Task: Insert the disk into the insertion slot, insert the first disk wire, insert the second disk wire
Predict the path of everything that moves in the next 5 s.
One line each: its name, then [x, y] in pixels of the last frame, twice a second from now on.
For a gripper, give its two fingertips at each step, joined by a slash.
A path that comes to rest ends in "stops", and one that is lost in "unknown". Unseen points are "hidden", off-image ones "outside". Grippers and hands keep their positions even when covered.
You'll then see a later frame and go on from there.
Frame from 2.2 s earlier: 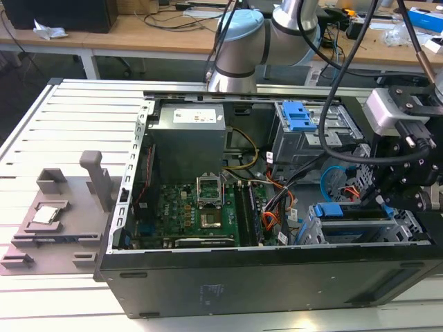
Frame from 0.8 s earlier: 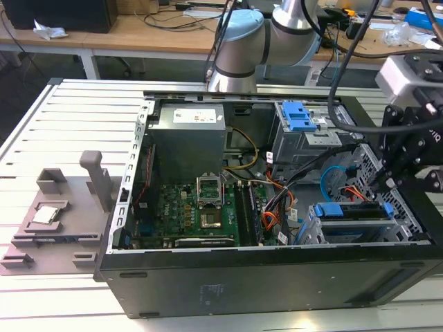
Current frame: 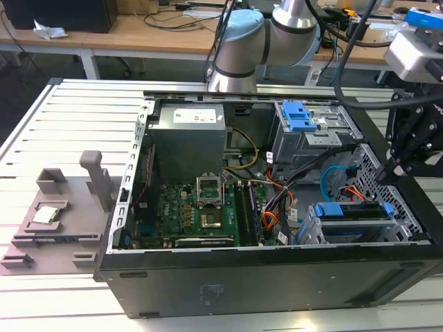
gripper: [387, 176]/[387, 176] [387, 176]/[388, 176] [387, 175]/[388, 176] [387, 175]/[388, 176] [380, 164]/[389, 180] [365, 155]/[373, 170] [353, 156]/[361, 171] [347, 158]/[356, 173] [345, 161]/[355, 175] [345, 161]/[356, 175] [349, 168]/[351, 170]

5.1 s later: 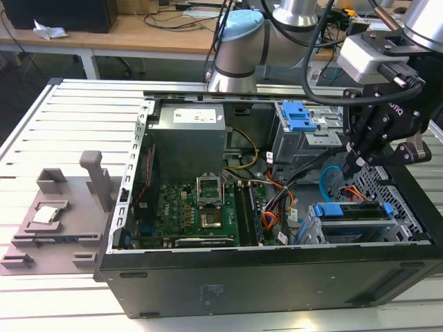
gripper: [350, 168]/[350, 169] [350, 169]/[350, 169] [348, 166]/[352, 172] [348, 164]/[354, 172] [344, 160]/[349, 167] [344, 167]/[350, 174] [344, 168]/[349, 174] [345, 169]/[348, 172] [348, 175]/[350, 178] [349, 182]/[352, 186] [348, 185]/[350, 188]

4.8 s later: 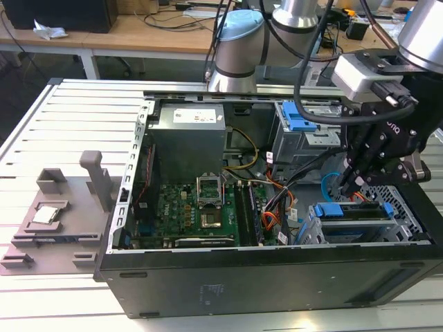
blue SATA cable: [332, 182] [333, 183] [335, 184] [336, 185] [337, 186] stops
gripper: [348, 184]/[350, 188] [347, 186]/[349, 189] [351, 188]/[352, 191] [354, 192]/[356, 196] [354, 195]/[356, 198] [354, 197]/[356, 200] [354, 198]/[355, 201] [353, 200]/[355, 203] [353, 200]/[355, 204] [352, 198]/[356, 206] [358, 190]/[362, 198]

